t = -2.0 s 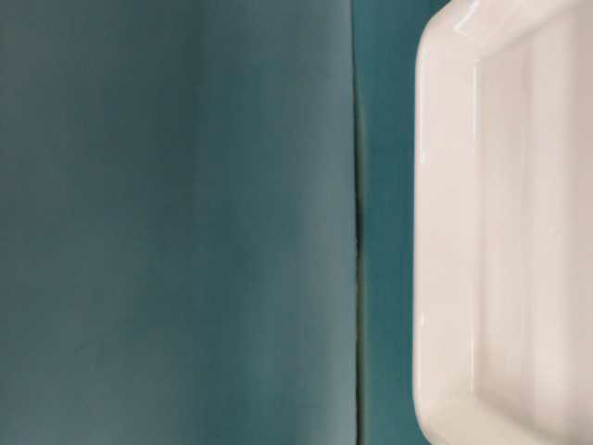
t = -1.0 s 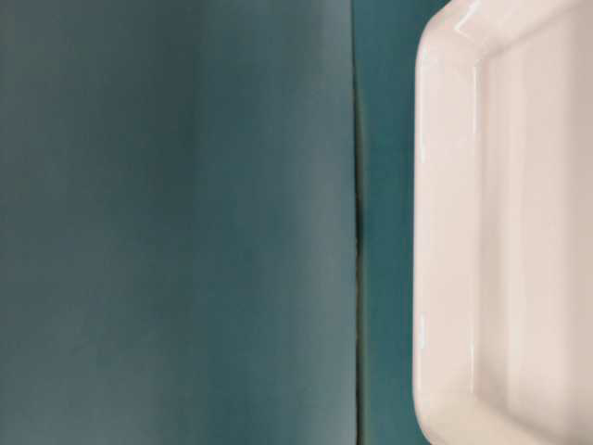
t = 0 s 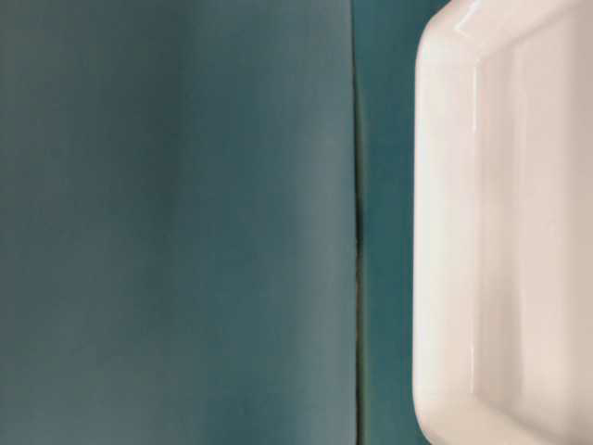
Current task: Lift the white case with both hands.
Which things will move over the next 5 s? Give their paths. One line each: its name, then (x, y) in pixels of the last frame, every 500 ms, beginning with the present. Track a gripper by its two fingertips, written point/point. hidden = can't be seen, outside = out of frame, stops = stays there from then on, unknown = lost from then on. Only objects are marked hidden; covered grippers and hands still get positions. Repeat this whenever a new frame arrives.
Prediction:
white plastic case: (521, 224) (521, 224) (521, 224) (521, 224) (521, 224) (521, 224) (521, 224) (521, 224) (521, 224) (481, 223) (430, 222)
right gripper: outside outside outside (445, 11)/(445, 0) (463, 8)/(463, 0) (482, 4)/(482, 0) (496, 3)/(496, 0) (499, 5)/(499, 0) (501, 5)/(501, 0) outside outside

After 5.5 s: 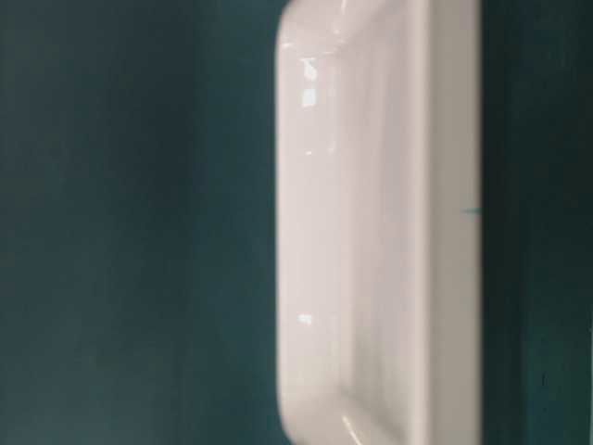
white plastic case: (380, 221) (260, 216) (155, 205) (40, 184) (5, 167) hidden hidden hidden (192, 209) (317, 210) (434, 216)

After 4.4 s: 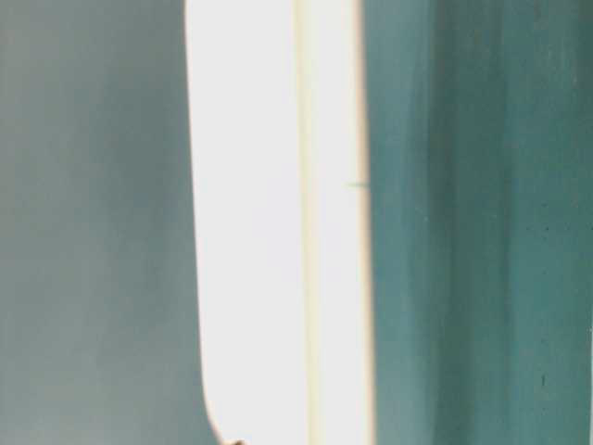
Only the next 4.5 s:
white plastic case: (284, 209) (419, 213) (480, 224) (503, 224) (514, 224) stops
right gripper: outside outside (439, 2)/(439, 0) (478, 4)/(478, 0) (498, 6)/(498, 0) (505, 7)/(505, 0) outside outside outside outside

